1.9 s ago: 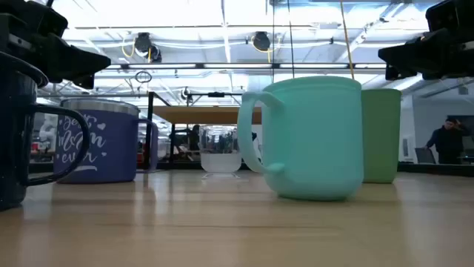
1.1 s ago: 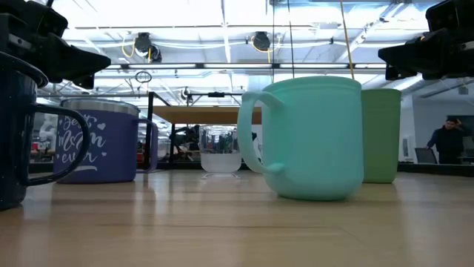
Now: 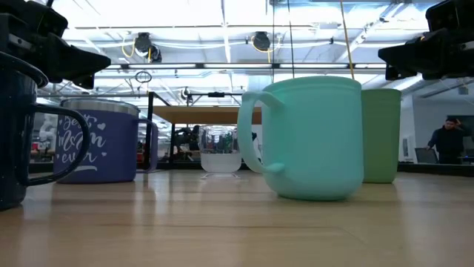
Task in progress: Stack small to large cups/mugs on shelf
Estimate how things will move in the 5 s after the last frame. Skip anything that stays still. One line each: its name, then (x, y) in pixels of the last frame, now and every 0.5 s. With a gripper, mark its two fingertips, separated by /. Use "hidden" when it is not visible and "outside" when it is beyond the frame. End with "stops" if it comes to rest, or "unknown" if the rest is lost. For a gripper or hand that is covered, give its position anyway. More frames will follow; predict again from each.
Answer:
robot's left gripper: (110, 62)/(107, 61) (110, 62)/(107, 61) (110, 62)/(107, 61) (110, 62)/(107, 61) (110, 60)/(108, 59) (110, 62)/(109, 61) (107, 60)/(107, 59) (102, 31)/(102, 31) outside outside outside

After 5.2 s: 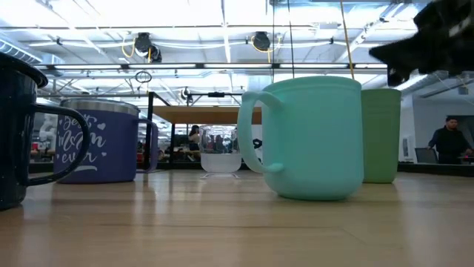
robot's right gripper: (370, 51)/(370, 51) (367, 0)/(367, 0) outside outside outside outside (389, 26)/(385, 36) (439, 9)/(425, 36) outside outside outside

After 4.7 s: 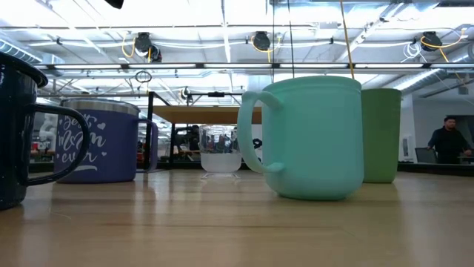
black cup: hidden hidden hidden hidden hidden hidden (458, 30) (374, 16) (302, 0) (252, 0) (260, 11)
robot's right gripper: outside outside outside outside outside outside outside outside outside outside (291, 2)/(291, 2)

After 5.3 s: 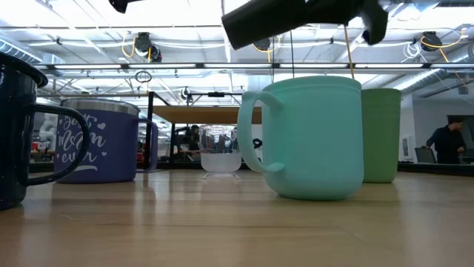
robot's right gripper: (293, 25)/(293, 25) (288, 27)/(288, 27) (288, 26)/(288, 26) (286, 21)/(286, 21) (286, 20)/(286, 20) (286, 19)/(286, 19) (284, 13)/(284, 13) (284, 13)/(284, 13) (284, 13)/(284, 13) (284, 14)/(284, 14) (281, 16)/(281, 16)

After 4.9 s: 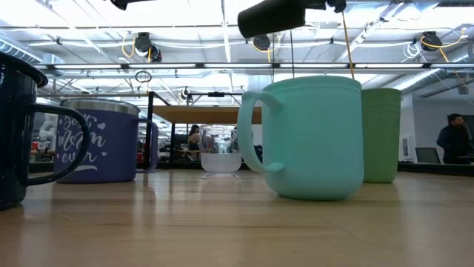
black cup: (272, 16) (273, 27) (272, 43) (284, 62) (298, 83) (301, 88) (300, 88) (296, 86) stops
robot's left gripper: outside (171, 15)/(171, 15) (175, 26)/(175, 26) stops
robot's right gripper: (282, 10)/(282, 10) (280, 16)/(280, 16) (274, 23)/(274, 23) (292, 67)/(292, 67) (299, 73)/(299, 73) (300, 77)/(300, 77) (297, 76)/(298, 76) (295, 75)/(295, 75) (293, 75)/(294, 75) (295, 76)/(295, 76) (299, 75)/(299, 75)

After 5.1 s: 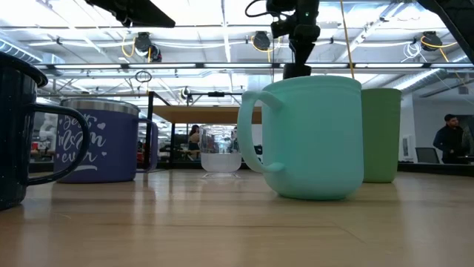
black cup: (295, 87) (292, 88) (292, 89) (292, 89) (292, 89) (292, 89) (292, 89) (290, 89) (287, 90) stops
robot's right gripper: (299, 75)/(299, 75) (296, 75)/(295, 75) (288, 65)/(288, 65) (300, 31)/(306, 34) (320, 51)/(326, 55) (310, 75)/(314, 75) (308, 86)/(314, 84) (300, 92)/(306, 91) (298, 89)/(302, 88) (297, 89)/(301, 88) (319, 65)/(322, 67)

